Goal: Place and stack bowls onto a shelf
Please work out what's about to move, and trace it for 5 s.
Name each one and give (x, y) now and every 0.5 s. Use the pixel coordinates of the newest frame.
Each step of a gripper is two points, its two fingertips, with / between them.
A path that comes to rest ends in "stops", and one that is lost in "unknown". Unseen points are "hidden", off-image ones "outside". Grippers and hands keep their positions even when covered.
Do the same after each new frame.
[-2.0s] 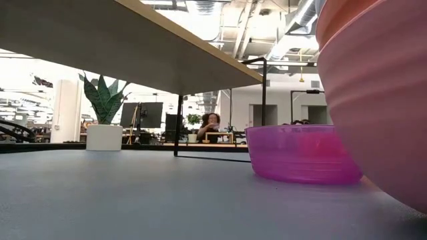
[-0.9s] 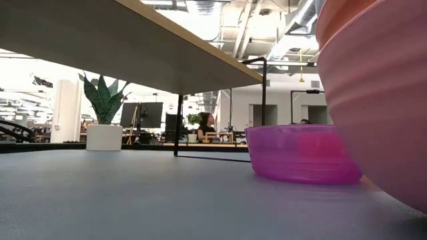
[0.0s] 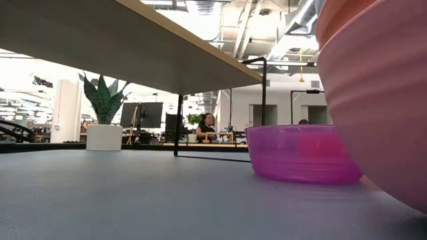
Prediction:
green ribbed bowl: hidden hidden hidden hidden hidden (216, 1) (186, 5) (184, 13) (191, 22) (197, 32) (193, 33)
pink ribbed bowl: (390, 101) (390, 101) (390, 101) (381, 100) stops
peach ribbed bowl: (384, 67) (384, 67) (384, 67) (374, 65) stops
black robot gripper: outside outside outside outside outside outside (188, 9)/(192, 13) (194, 18)/(199, 22) (202, 28)/(207, 32) (209, 39)/(215, 43) (203, 37)/(217, 43)

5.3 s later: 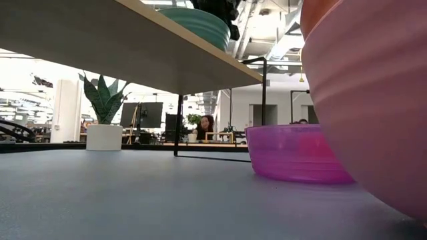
translucent purple bowl: (306, 153) (306, 153) (306, 153) (306, 153) (306, 153) (306, 153) (306, 153) (304, 153) (292, 151) (280, 149) (278, 150)
black robot gripper: (199, 37)/(218, 43) outside (310, 43)/(296, 51) (298, 65)/(284, 66) (284, 92)/(270, 84) (269, 119)/(255, 103) (269, 124)/(269, 120) (268, 129)/(279, 134) (266, 132)/(275, 134) (264, 135)/(270, 133) outside

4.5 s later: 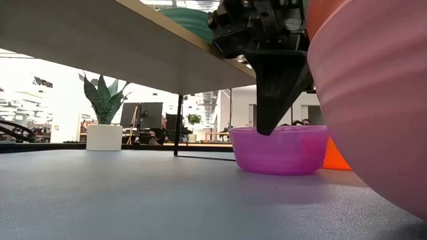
translucent purple bowl: (280, 149) (278, 150) (276, 151) (275, 152) (271, 153) (267, 154) (266, 154) (283, 156) (290, 116) (295, 120) (301, 138)
bright orange bowl: (335, 151) (335, 151) (335, 151) (335, 151) (335, 151) (335, 151) (335, 151) (345, 151) (347, 151) stops
pink ribbed bowl: (384, 101) (384, 101) (384, 101) (384, 101) (384, 101) (384, 101) (384, 101) (397, 95) (400, 93) stops
peach ribbed bowl: (377, 66) (377, 66) (377, 66) (377, 66) (377, 66) (377, 66) (377, 66) (391, 62) (395, 61) stops
black robot gripper: (264, 135)/(270, 133) outside outside outside outside (308, 139)/(322, 137) (309, 140)/(318, 139) (302, 138)/(307, 137) (302, 93)/(307, 92) (303, 81)/(310, 83) (303, 81)/(314, 86)

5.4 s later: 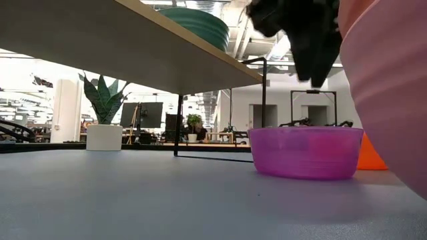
translucent purple bowl: (306, 153) (306, 153) (306, 153) (304, 153) (298, 123) hidden hidden hidden hidden (140, 1) (135, 1)
black robot gripper: (303, 81)/(317, 88) (350, 98)/(368, 97) (354, 139)/(376, 136) (341, 142)/(354, 142) (329, 115)/(337, 115) outside outside outside outside outside outside

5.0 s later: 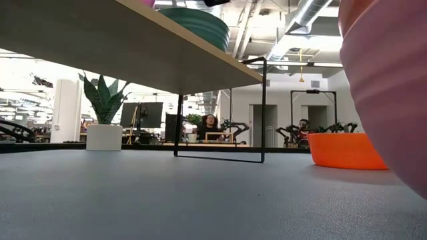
bright orange bowl: (351, 151) (351, 151) (351, 151) (351, 146) (349, 121) (348, 101) hidden hidden hidden hidden hidden
black robot gripper: outside outside (303, 33)/(316, 42) (336, 100)/(349, 104) (333, 92)/(341, 93) (330, 85)/(335, 84) outside outside outside outside outside

